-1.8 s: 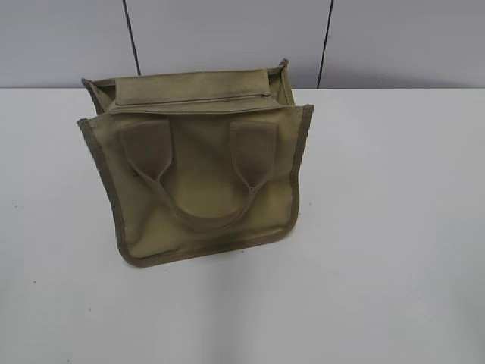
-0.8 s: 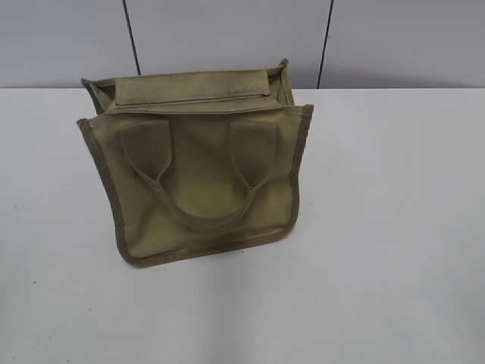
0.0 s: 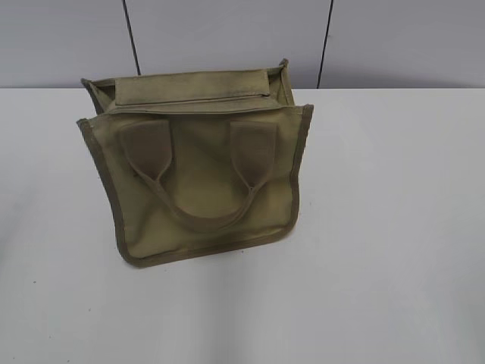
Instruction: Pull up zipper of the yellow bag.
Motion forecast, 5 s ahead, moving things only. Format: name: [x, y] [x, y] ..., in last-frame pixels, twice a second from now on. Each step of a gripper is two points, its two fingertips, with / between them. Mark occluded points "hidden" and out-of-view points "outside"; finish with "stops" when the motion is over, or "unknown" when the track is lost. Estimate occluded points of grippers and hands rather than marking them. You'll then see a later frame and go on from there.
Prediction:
robot's left gripper: outside outside [89, 150]/[102, 158] [124, 172]/[135, 180] [132, 167]/[134, 168] [117, 159]/[117, 159] [60, 79]/[60, 79] [62, 81]/[62, 81] [63, 81]/[64, 81] [63, 81]/[64, 81] [61, 76]/[61, 76]
robot's right gripper: outside outside outside outside outside outside outside outside [458, 104]/outside [232, 96]/[280, 100] [70, 81]/[122, 87]

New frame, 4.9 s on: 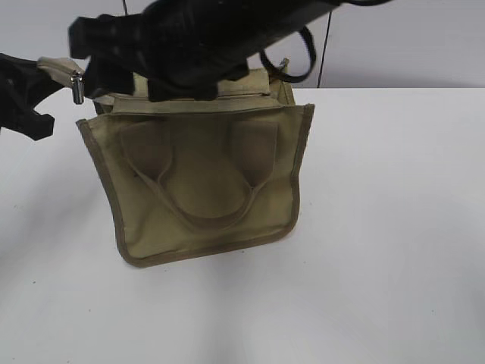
robot's left gripper: [62, 78]/[62, 78] [57, 69]/[58, 70] [60, 70]/[61, 71] [60, 68]/[60, 68] [54, 77]/[54, 77] [46, 82]/[46, 82] [53, 71]/[53, 71] [57, 63]/[57, 63] [55, 58]/[56, 59] [45, 70]/[46, 70] [41, 75]/[42, 75]
robot's right gripper: [98, 91]/[155, 96] [53, 90]/[89, 95] [65, 87]/[91, 92] [78, 91]/[79, 91] [102, 92]/[102, 92] [138, 93]/[138, 93] [76, 78]/[111, 81] [70, 85]/[99, 89] [80, 92]/[88, 93] [84, 76]/[92, 78] [165, 99]/[172, 100]

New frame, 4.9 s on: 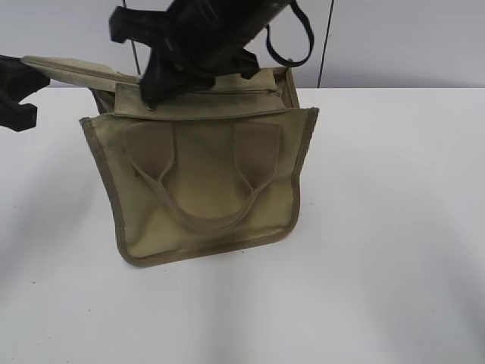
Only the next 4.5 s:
robot's left gripper: [42, 74]/[42, 74] [40, 77]/[40, 77] [13, 88]/[29, 93] outside/[18, 230] outside outside stops
robot's right gripper: [145, 92]/[152, 94] [264, 108]/[270, 107] [275, 108]/[301, 102] [284, 56]/[333, 43] [402, 83]/[457, 59] outside stops

